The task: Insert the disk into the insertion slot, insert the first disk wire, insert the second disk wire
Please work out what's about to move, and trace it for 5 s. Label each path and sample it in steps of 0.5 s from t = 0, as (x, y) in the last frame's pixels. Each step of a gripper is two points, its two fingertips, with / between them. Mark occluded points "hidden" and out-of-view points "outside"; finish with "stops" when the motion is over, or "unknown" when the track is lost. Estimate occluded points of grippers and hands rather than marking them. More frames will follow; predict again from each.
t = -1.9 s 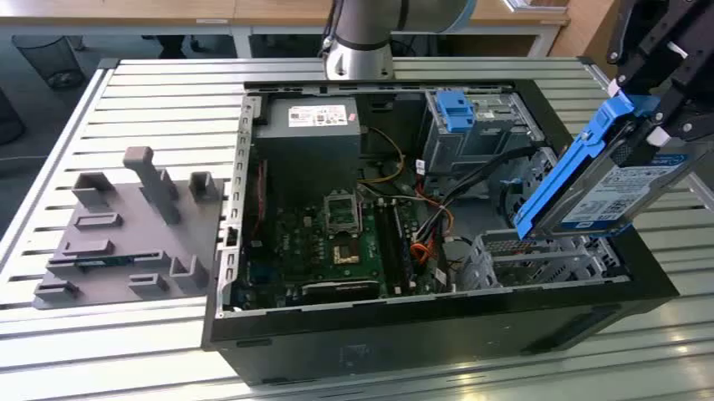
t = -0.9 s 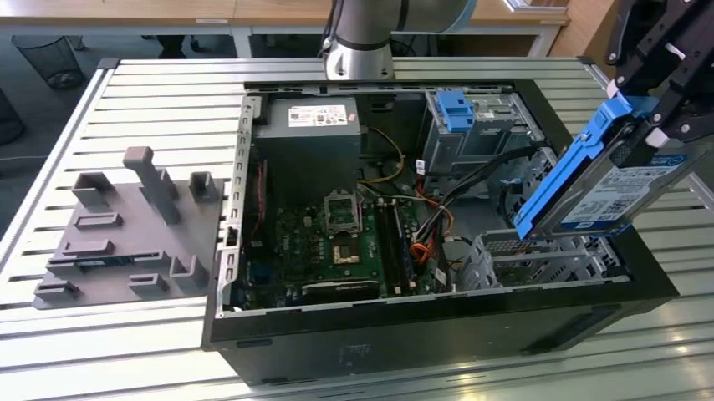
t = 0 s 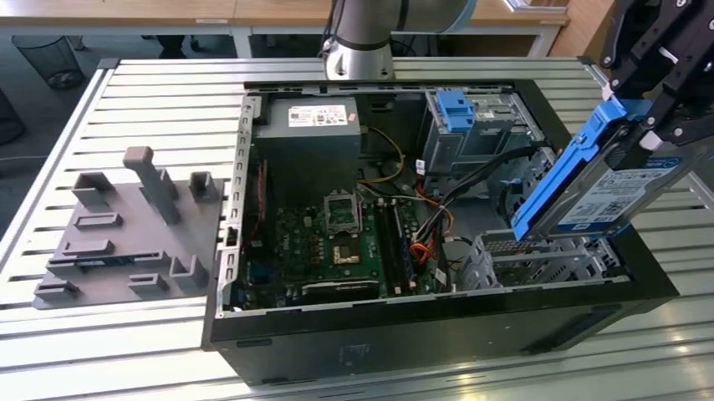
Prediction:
hard disk in blue caddy: (617, 173) (616, 173) (612, 175) (607, 177) (603, 179) (598, 182) (593, 185) (588, 187) (583, 188) (581, 190) (579, 192)
gripper: (598, 135)/(617, 160) (597, 136)/(616, 161) (594, 137)/(614, 162) (586, 140)/(605, 166) (582, 143)/(600, 168) (576, 148)/(594, 173) (572, 151)/(589, 176) (567, 153)/(584, 178) (562, 154)/(578, 178) (560, 156)/(575, 180) (557, 158)/(573, 183)

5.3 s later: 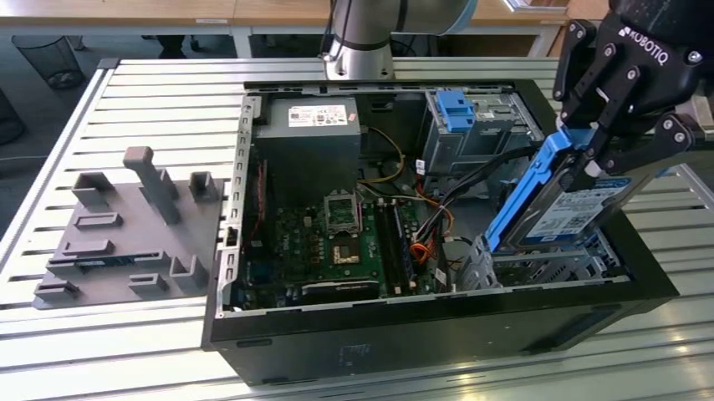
hard disk in blue caddy: (578, 194) (577, 195) (575, 196) (574, 198) (572, 200) (570, 202) (568, 204) (567, 206) (565, 207) stops
gripper: (556, 159)/(571, 184) (555, 160)/(569, 184) (554, 160)/(568, 185) (552, 163)/(567, 187) (550, 166)/(565, 190) (549, 168)/(563, 192) (548, 170)/(562, 194) (547, 172)/(560, 196) stops

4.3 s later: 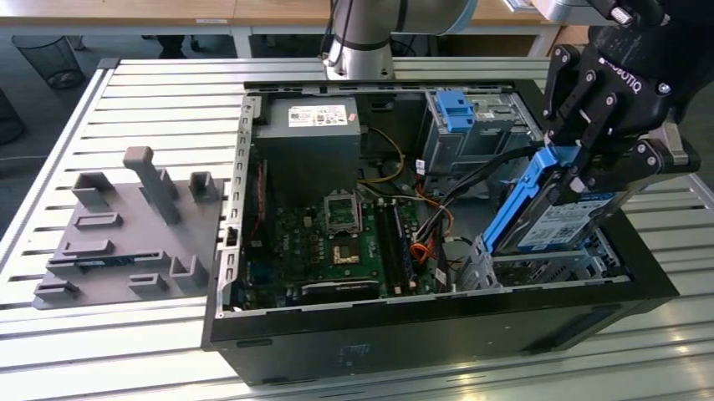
hard disk in blue caddy: (564, 208) (563, 210) (562, 211) (561, 213) (560, 214) (558, 216) (557, 218) (556, 221) (553, 223) stops
gripper: (545, 174)/(559, 198) (544, 175)/(558, 199) (543, 177)/(557, 200) (542, 179)/(555, 202) (541, 181)/(554, 204) (540, 183)/(552, 206) (538, 185)/(551, 209) (537, 187)/(549, 211) (535, 190)/(547, 213) stops

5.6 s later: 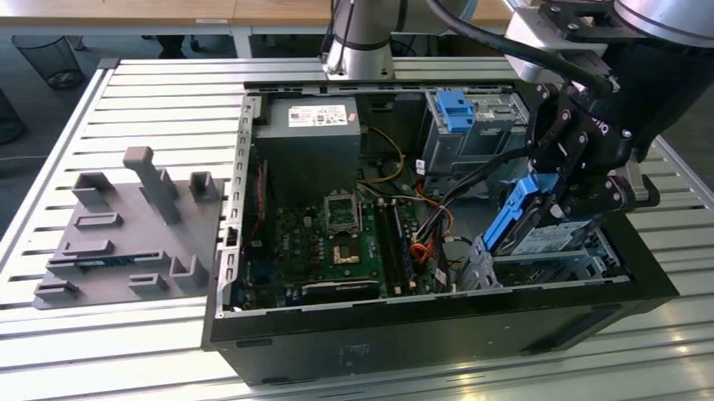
hard disk in blue caddy: (548, 229) (546, 231) (545, 233) (543, 235) (542, 237) (538, 243) (521, 269) (518, 274) stops
gripper: (531, 197)/(542, 221) (529, 200)/(541, 223) (527, 202)/(539, 225) (526, 204)/(537, 227) (525, 206)/(536, 229) (524, 208)/(535, 231) (522, 210)/(534, 233) (520, 209)/(533, 238) (520, 217)/(529, 235) (523, 225)/(524, 227) (522, 226)/(522, 226)

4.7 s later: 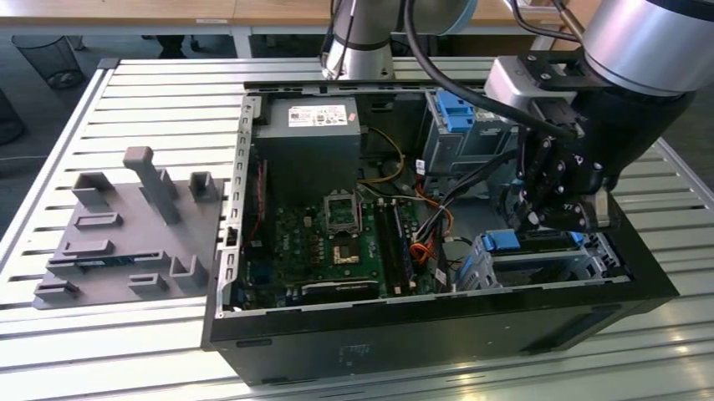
gripper: (523, 226)/(523, 226) (522, 226)/(522, 227) (521, 227)/(521, 227) (520, 228)/(520, 228) (521, 228)/(522, 229) (526, 228)/(526, 228) (535, 227)/(535, 227) (546, 225)/(546, 225) (546, 223)/(546, 224) (549, 218)/(549, 218) (549, 215)/(549, 215)

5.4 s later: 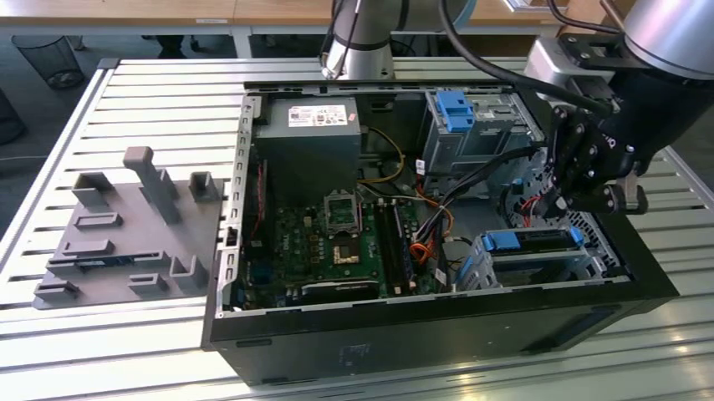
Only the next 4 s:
gripper: (550, 211)/(550, 212) (550, 205)/(550, 205) (554, 199)/(554, 200) (552, 192)/(557, 202) (551, 190)/(555, 201) (549, 189)/(552, 200) (547, 188)/(553, 204) (547, 191)/(553, 207) (549, 198)/(551, 204)

